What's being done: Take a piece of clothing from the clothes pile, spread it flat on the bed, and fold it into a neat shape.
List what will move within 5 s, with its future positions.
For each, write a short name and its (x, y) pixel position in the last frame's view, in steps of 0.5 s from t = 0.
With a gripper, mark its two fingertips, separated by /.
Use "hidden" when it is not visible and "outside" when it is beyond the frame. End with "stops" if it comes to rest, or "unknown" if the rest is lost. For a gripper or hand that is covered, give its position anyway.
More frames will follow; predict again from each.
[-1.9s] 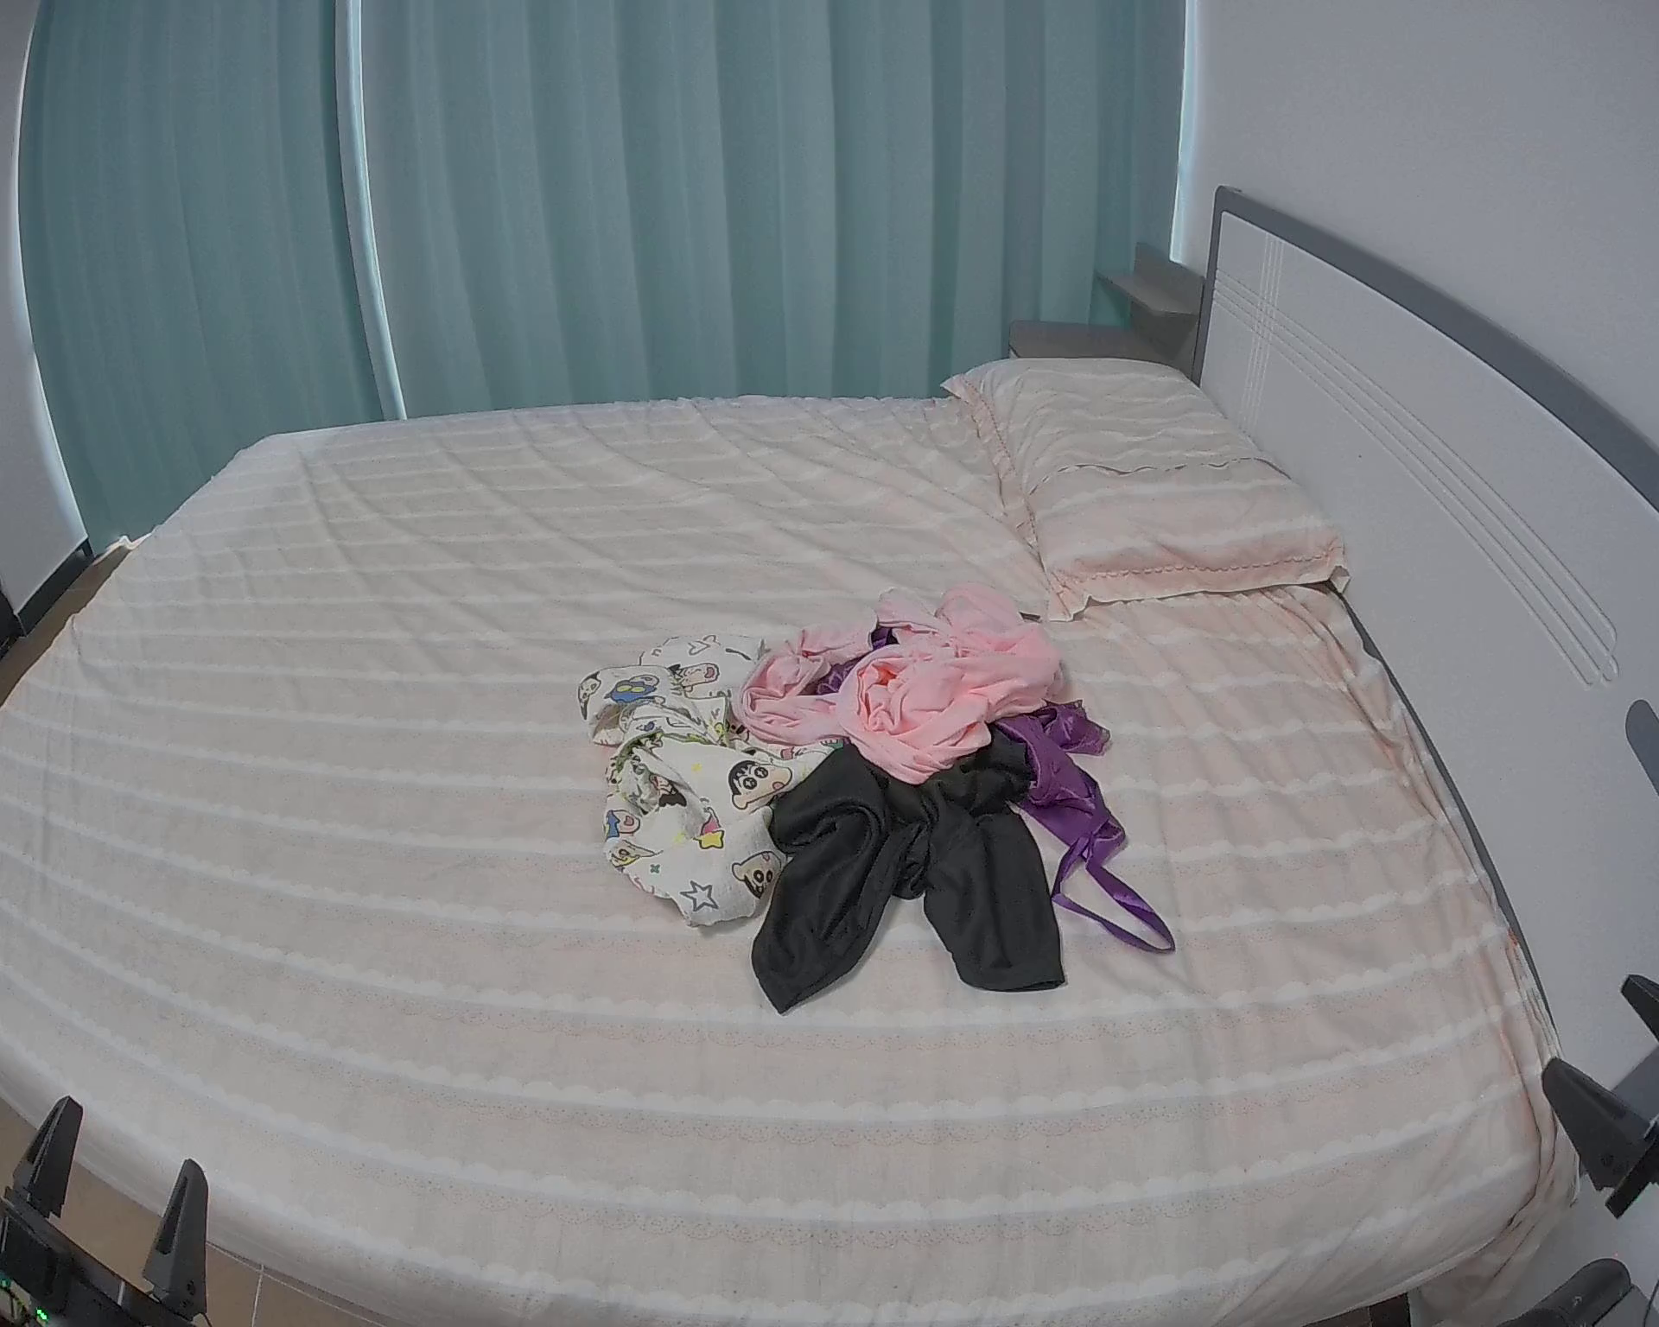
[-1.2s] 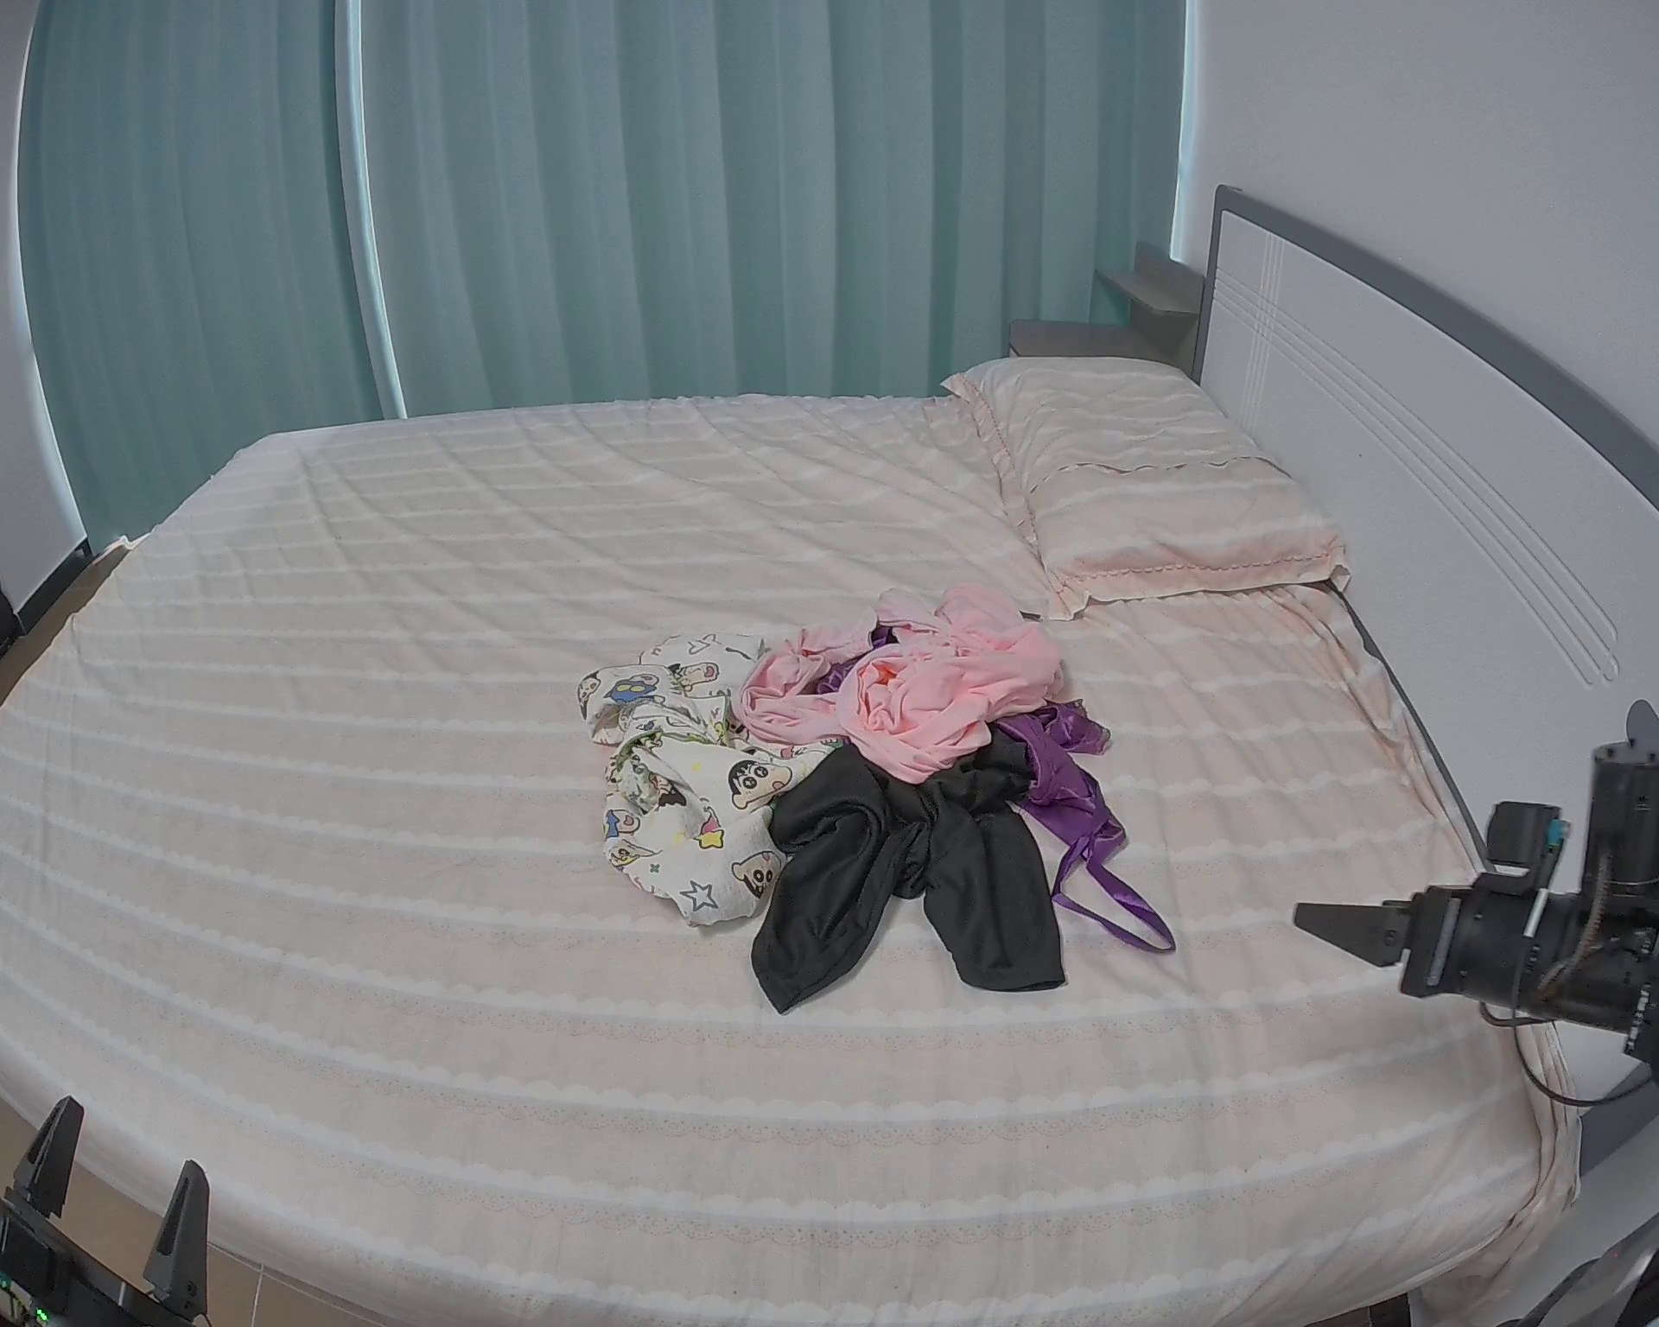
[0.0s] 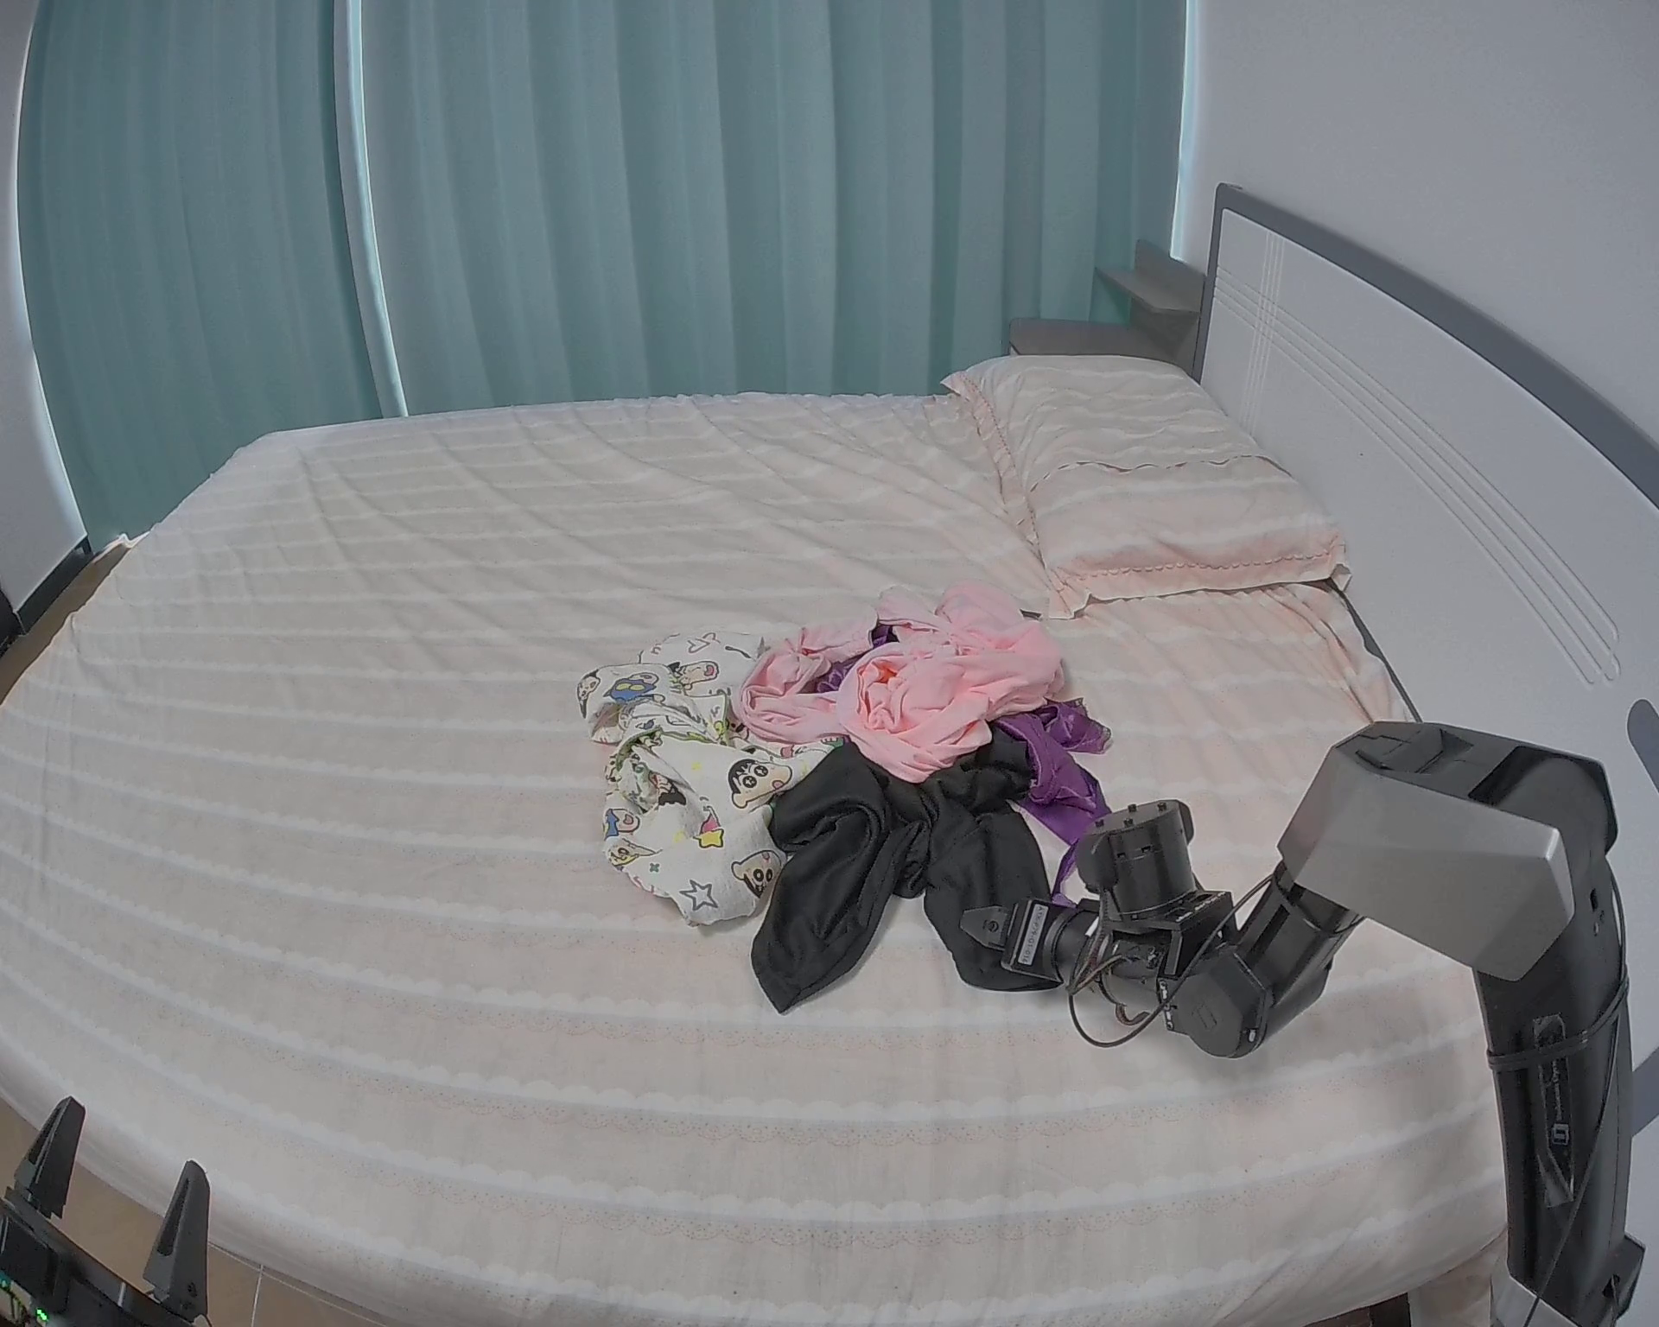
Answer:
black T-shirt: (910, 858) (910, 858) (929, 857) (949, 855) (962, 862) (975, 869) (982, 874) (989, 878) (990, 884) (988, 884) (967, 889)
robot's left gripper: (77, 1103)/(192, 1164) (77, 1103)/(192, 1164) (77, 1104)/(192, 1164) (79, 1100)/(195, 1166) (117, 1004)/(227, 1120) (381, 975)/(500, 1062) (626, 978)/(761, 1002) (741, 962)/(861, 954) (755, 946)/(866, 935) (788, 959)/(796, 957) (792, 880)/(802, 876)
robot's right gripper: (973, 915)/(1072, 940) (969, 939)/(1022, 947) (1039, 941)/(1046, 942) (1091, 948)/(1097, 949) (1133, 955)/(1139, 957) (1153, 971)/(1158, 973) (1164, 984)/(1169, 987) (1170, 990)/(1174, 994) (1156, 1001)/(1161, 1004) (1153, 1005)/(1157, 1008) (1121, 953)/(1126, 956)

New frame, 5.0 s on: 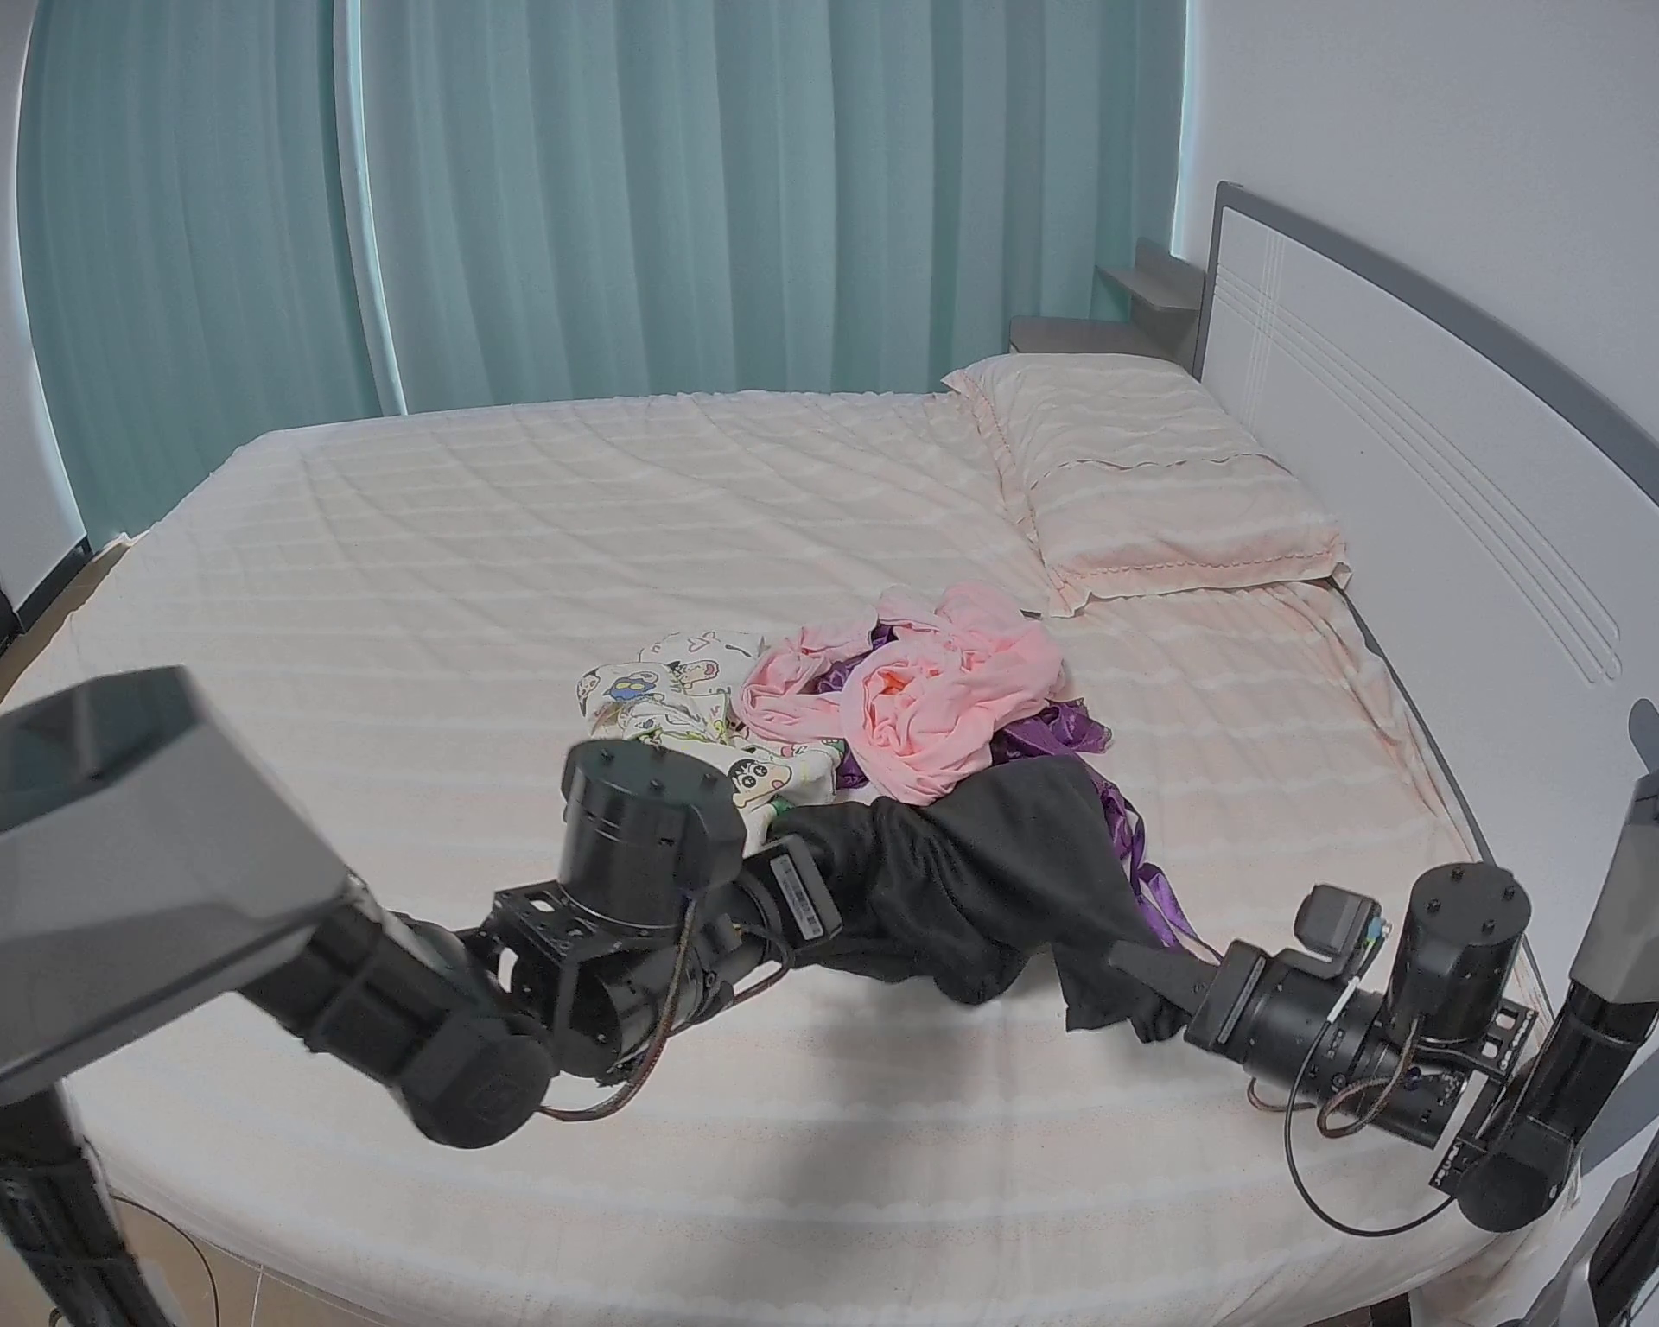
black T-shirt: (967, 889) (946, 899) (925, 909) (913, 916) (915, 917) (907, 915) (910, 920) (912, 925) (922, 935) (925, 936) (936, 946)
robot's left gripper: (792, 880)/(802, 876) (726, 635)/(737, 628) (661, 725)/(670, 717) (656, 786)/(666, 778) (674, 821)/(682, 814) (650, 816)/(659, 808) (633, 800)/(641, 791) (623, 789)/(631, 781) (620, 788)/(628, 779) (603, 775)/(610, 767) (603, 779)/(611, 771)
robot's right gripper: (1121, 953)/(1126, 956) (1176, 589)/(1178, 594) (1167, 718)/(1169, 723) (1163, 769)/(1166, 774) stops

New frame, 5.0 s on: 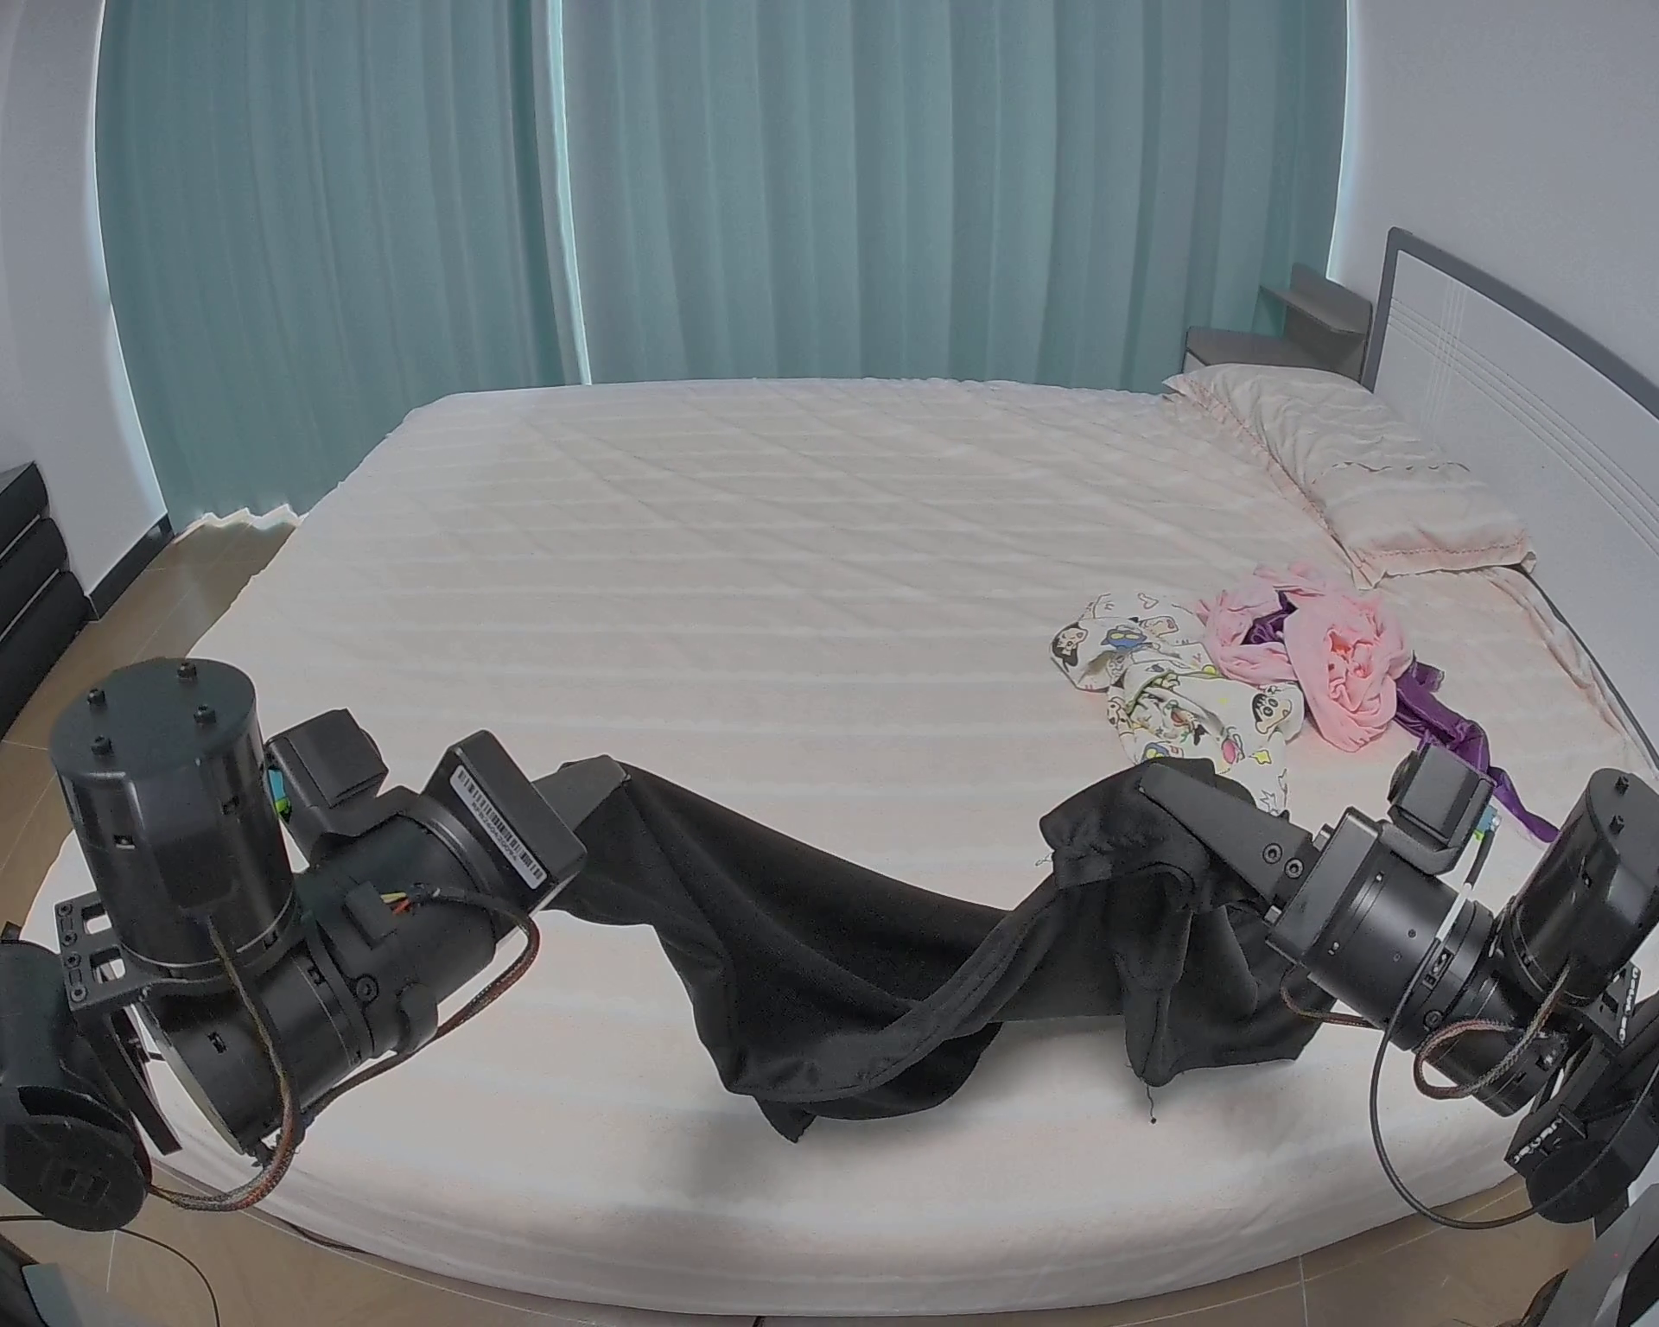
black T-shirt: (936, 946) (948, 950) (956, 951) (957, 916) (1002, 855) (1063, 828) (1046, 821) (1018, 871) (1007, 957) (991, 1012) (975, 1026)
robot's left gripper: (603, 779)/(611, 771) (605, 781)/(613, 773) (614, 802)/(622, 794) (608, 816)/(617, 809) (538, 732)/(545, 723) (480, 592)/(486, 580) (633, 614)/(641, 605) (686, 639)/(694, 631) (729, 701)/(737, 695) (685, 759)/(775, 680) (616, 753)/(703, 679)
robot's right gripper: (1157, 775)/(1160, 778) (1172, 755)/(1175, 759) (1188, 743)/(1190, 746) (1280, 721)/(1280, 725) (1485, 509)/(1481, 518) (1513, 216)/(1511, 228) (1374, 309)/(1375, 319) (1326, 413)/(1328, 422) (1278, 553)/(1281, 560) (1225, 628)/(1262, 691) (1251, 697)/(1303, 776)

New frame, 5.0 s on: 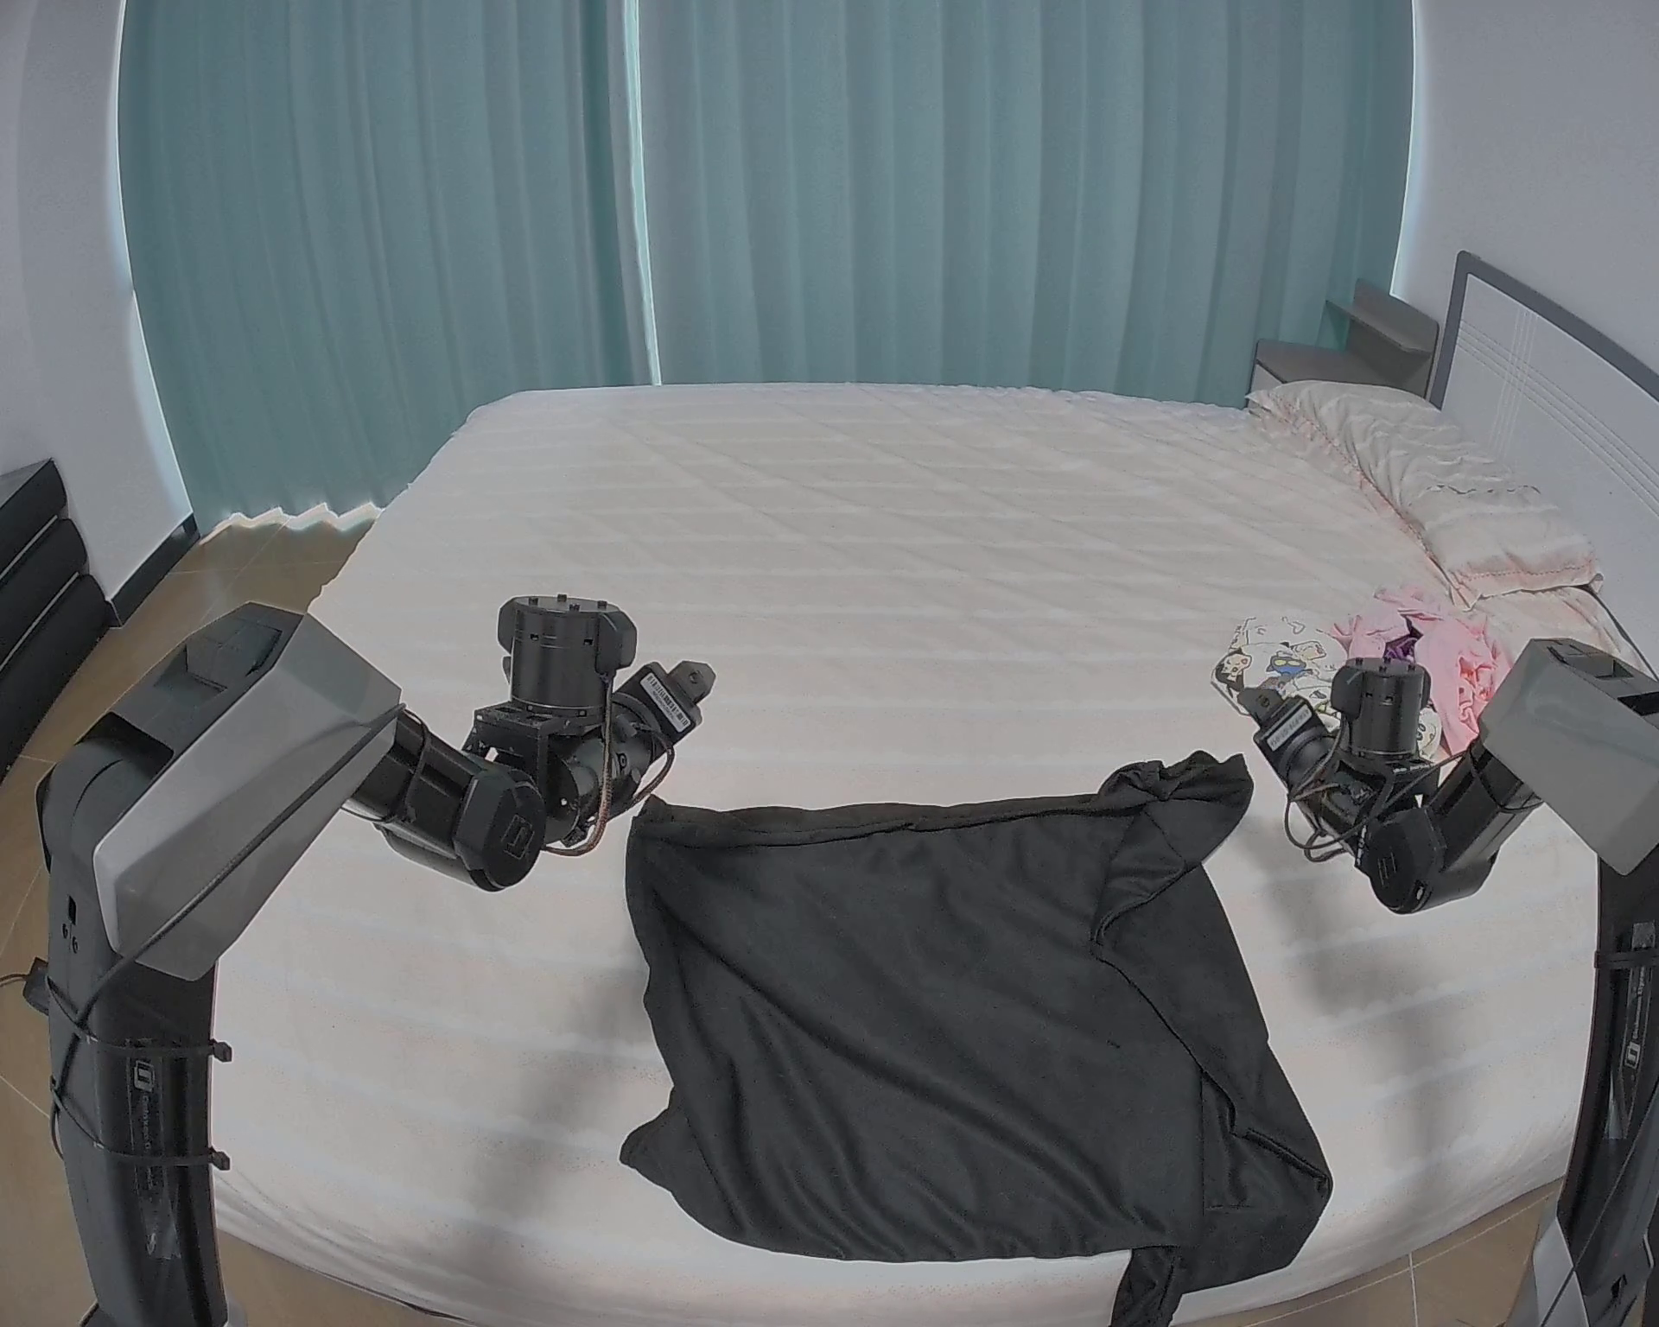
black T-shirt: (975, 1026) (975, 1026) (975, 1026) (969, 987) (967, 966) (967, 955) (963, 949) (947, 950) stops
robot's left gripper: (616, 753)/(703, 679) (602, 812)/(689, 737) (547, 1012)/(636, 937) (568, 1073)/(661, 1002) (578, 1080)/(683, 1023) (612, 1073)/(718, 1022) (637, 1074)/(643, 1071) (543, 1134)/(550, 1133) (445, 1117)/(555, 1094) (488, 1080)/(584, 1023) (521, 1045)/(600, 967)
robot's right gripper: (1251, 697)/(1303, 776) (1236, 818)/(1297, 887) (1241, 903)/(1304, 963) (1238, 940)/(1302, 1000) (1241, 944)/(1304, 1003) (1240, 939)/(1303, 999) (1240, 937)/(1303, 996) (1243, 931)/(1305, 991) (1241, 914)/(1304, 974) (1152, 919)/(1242, 960) (1093, 882)/(1200, 896)

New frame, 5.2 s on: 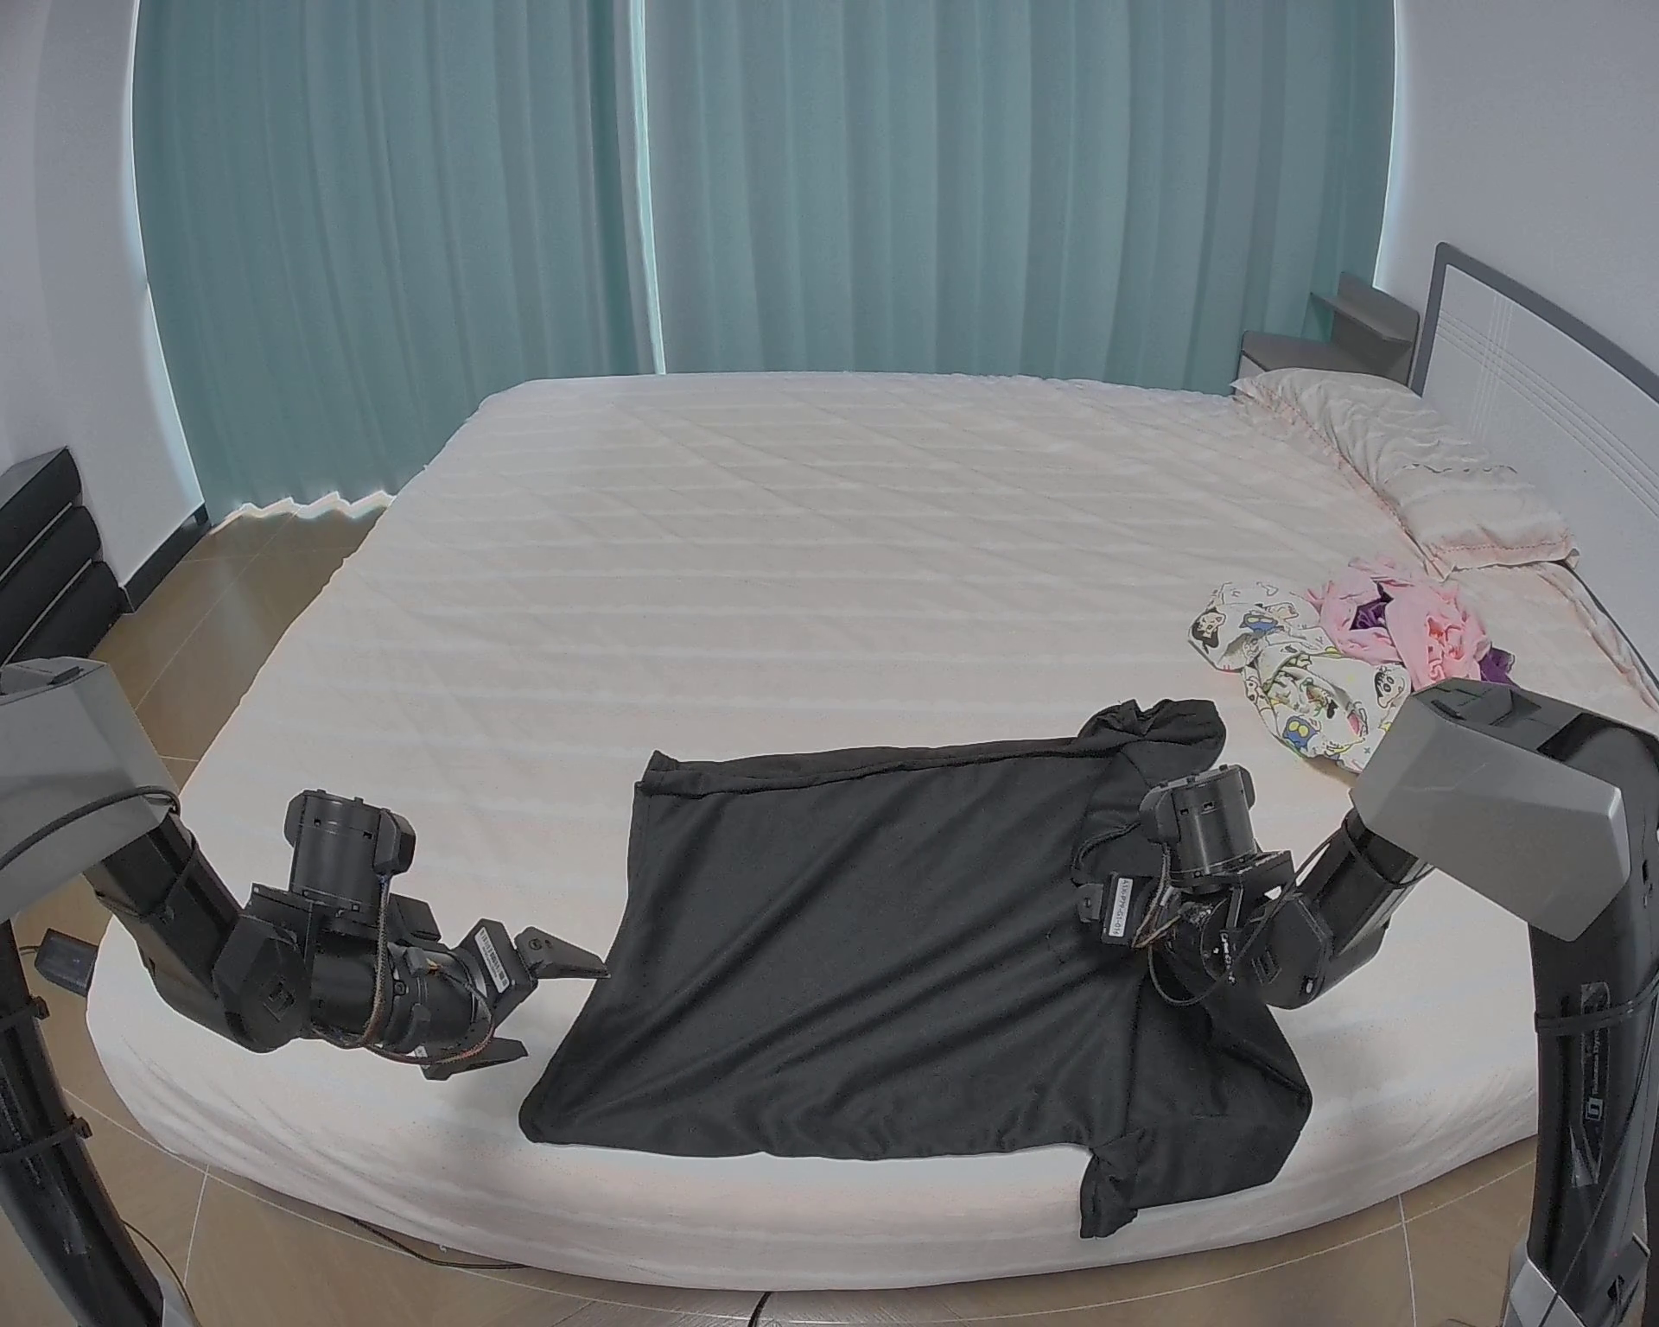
black T-shirt: (936, 951) (937, 951) (949, 951) (966, 951) (980, 951) (980, 951) (975, 938) (969, 922) stops
robot's left gripper: (523, 1047)/(601, 970) (525, 1052)/(603, 976) (525, 1054)/(605, 979) (527, 1057)/(606, 981) (527, 1057)/(606, 981) (537, 1062)/(618, 988) (548, 1057)/(631, 987) (559, 1003)/(631, 945) (557, 1074)/(631, 1017) (553, 1082)/(631, 1026) (564, 1126)/(664, 1079)
robot's right gripper: (1089, 892)/(1196, 903) (1177, 903)/(1183, 904) (1256, 867)/(1261, 869) (1331, 857)/(1335, 860) (1327, 828)/(1380, 876) (1327, 855)/(1384, 923) (1306, 899)/(1356, 973) (1293, 902)/(1343, 972) (1293, 911)/(1346, 978) (1299, 928)/(1357, 988) (1292, 970)/(1352, 1029)

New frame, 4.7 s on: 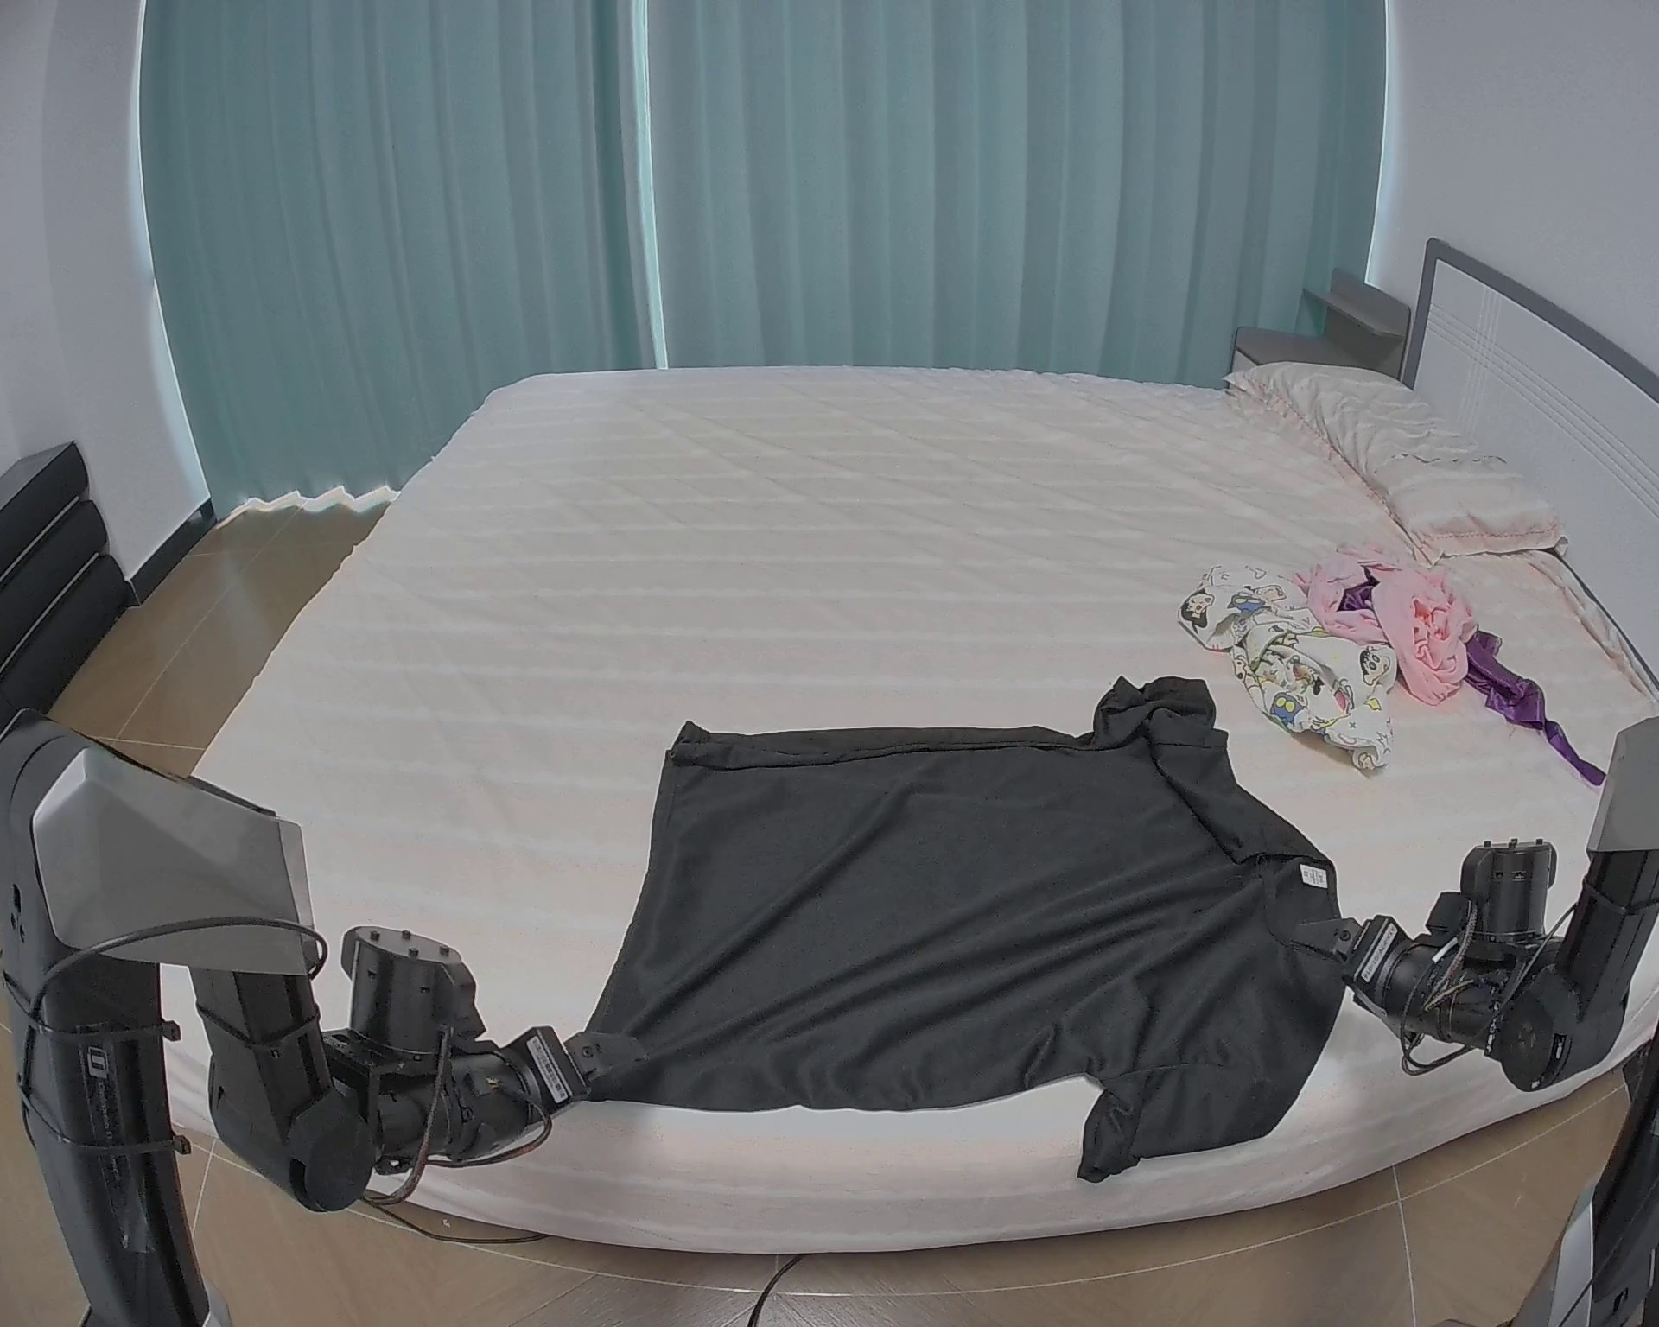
black T-shirt: (967, 915) (967, 915) (972, 936) (982, 1019) (985, 1029) (887, 1034) (875, 1026) (863, 1018) (862, 1047) (863, 1070) (865, 1067)
robot's left gripper: (550, 1101)/(636, 1047) (569, 1104)/(668, 1052) (568, 1079)/(664, 1022) (563, 1077)/(658, 1017) (567, 1078)/(661, 1015) (569, 1077)/(662, 1014) (562, 1061)/(649, 992) (560, 1060)/(646, 990) (558, 1060)/(644, 990) (557, 1061)/(642, 991) (516, 993)/(590, 914)
robot's right gripper: (1300, 933)/(1358, 993) (1291, 972)/(1351, 1030) (1292, 916)/(1350, 976) (1289, 894)/(1345, 956) (1272, 875)/(1331, 938) (1221, 841)/(1279, 917) (1164, 772)/(1225, 852) (1129, 766)/(1200, 831) (1118, 767)/(1190, 826) (1097, 785)/(1171, 839) (1142, 778)/(1146, 781)

